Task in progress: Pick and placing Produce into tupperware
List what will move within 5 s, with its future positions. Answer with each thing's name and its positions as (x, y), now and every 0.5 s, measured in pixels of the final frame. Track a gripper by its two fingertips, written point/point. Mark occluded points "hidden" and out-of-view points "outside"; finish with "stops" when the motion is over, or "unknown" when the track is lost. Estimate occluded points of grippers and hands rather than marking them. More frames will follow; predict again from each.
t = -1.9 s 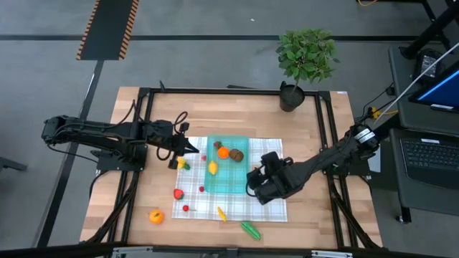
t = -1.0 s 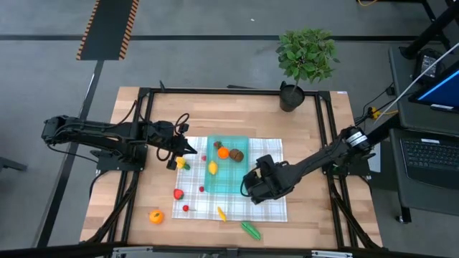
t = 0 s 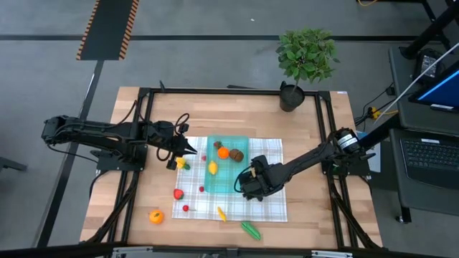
tan potato: hidden hidden hidden hidden hidden (267, 157) (264, 158) (260, 158) (256, 159) (249, 153) (243, 148)
robot's right gripper: (251, 174)/(263, 171) (252, 173)/(264, 170) (253, 173)/(262, 170) (254, 173)/(262, 170) (258, 168)/(266, 165) (262, 161)/(270, 158) (262, 157)/(268, 153) (255, 163)/(257, 154) (255, 165)/(254, 156) (250, 161)/(250, 151) (240, 154)/(240, 144)

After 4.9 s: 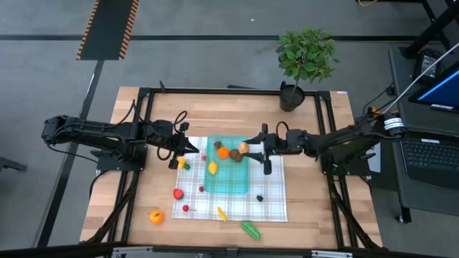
tan potato: (244, 148) (241, 152) (238, 155) (238, 161) (236, 164) (234, 166) stops
robot's left gripper: (199, 152)/(199, 152) (199, 151)/(199, 153) (199, 151)/(199, 152) (199, 152)/(199, 152) (199, 151)/(199, 153) (199, 150)/(199, 153) (199, 150)/(199, 154) (199, 151)/(199, 153) (199, 152)/(198, 152) (195, 149)/(194, 153) (194, 142)/(193, 154)
robot's right gripper: (242, 154)/(242, 145) (234, 157)/(233, 147) (239, 161)/(239, 152) (238, 166)/(237, 157) (233, 174)/(233, 165) (234, 172)/(234, 163) (234, 171)/(234, 163) (233, 172)/(233, 162) (231, 166)/(230, 154) stops

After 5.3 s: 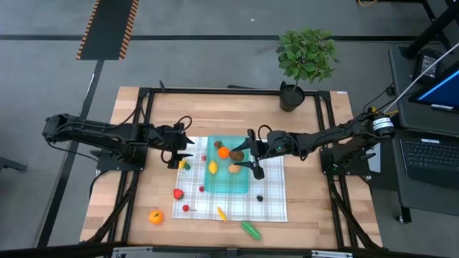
pink raspberry: (204, 158) (204, 158) (204, 158) (204, 158) (204, 158) (204, 158) (204, 158) (201, 156) (198, 155) (193, 152) (193, 149)
robot's left gripper: (194, 144)/(193, 155) (199, 150)/(197, 159) (203, 153)/(201, 162) (204, 155)/(203, 163) (205, 156)/(203, 164) (206, 156)/(204, 164) (205, 159)/(205, 162) (203, 157)/(203, 158) (200, 156)/(199, 156) (192, 151)/(192, 152) (193, 152)/(193, 152)
robot's right gripper: (234, 164)/(232, 152) (234, 164)/(232, 152) (234, 164)/(232, 152) (234, 164)/(232, 152) (234, 164)/(232, 152) (234, 164)/(232, 152) (234, 164)/(232, 152) (234, 164)/(232, 152) (234, 165)/(233, 153) (238, 169)/(236, 157) (242, 171)/(240, 159)

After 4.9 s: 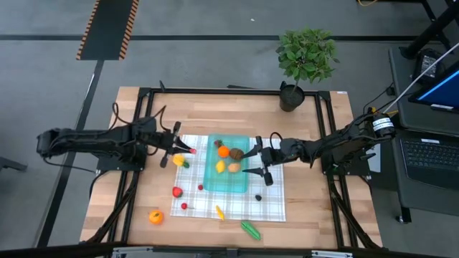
pink raspberry: (193, 151) (195, 142) (199, 140) (208, 139) (212, 141) (215, 143) (216, 146) (216, 153) (216, 161) stops
robot's left gripper: (193, 151)/(193, 152) (195, 141)/(195, 141) (198, 141)/(198, 141) (209, 140)/(209, 140) (213, 140)/(213, 141) (214, 143)/(214, 143) (215, 148)/(215, 149) (216, 146)/(215, 150) (213, 144)/(212, 150) (197, 144)/(195, 149) (182, 150)/(181, 153)

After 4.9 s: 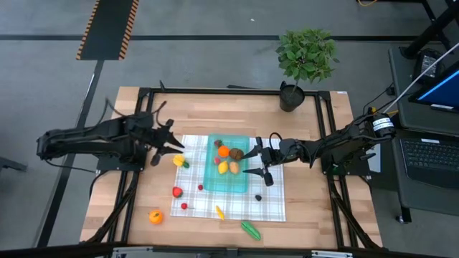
robot's left gripper: (184, 149)/(183, 153) (178, 155)/(177, 157) (180, 152)/(177, 160) (181, 152)/(177, 164) (183, 152)/(179, 164) (186, 159)/(182, 170) (181, 160)/(178, 172) stops

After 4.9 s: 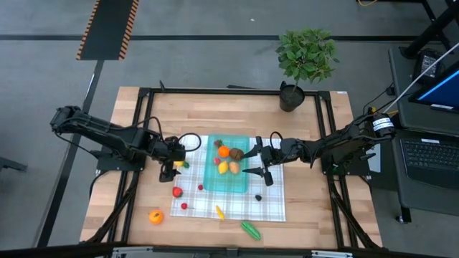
toy pineapple: (181, 162) (181, 162) hidden hidden hidden hidden hidden hidden hidden hidden (218, 154)
robot's left gripper: (182, 158)/(180, 173) (178, 155)/(177, 170) (178, 153)/(177, 167) (183, 153)/(181, 167) (182, 156)/(179, 170) (181, 156)/(179, 169) (181, 157)/(180, 166) (180, 157)/(179, 165) (181, 159)/(180, 166) (199, 159)/(198, 166) (216, 154)/(214, 162)
robot's right gripper: (242, 171)/(240, 159) (242, 171)/(240, 159) (242, 171)/(240, 159) (242, 171)/(240, 159) (243, 175)/(241, 163) (243, 175)/(241, 163) (243, 175)/(241, 163) (243, 175)/(241, 163) (243, 175)/(241, 163) (250, 172)/(248, 160) (267, 170)/(263, 158)

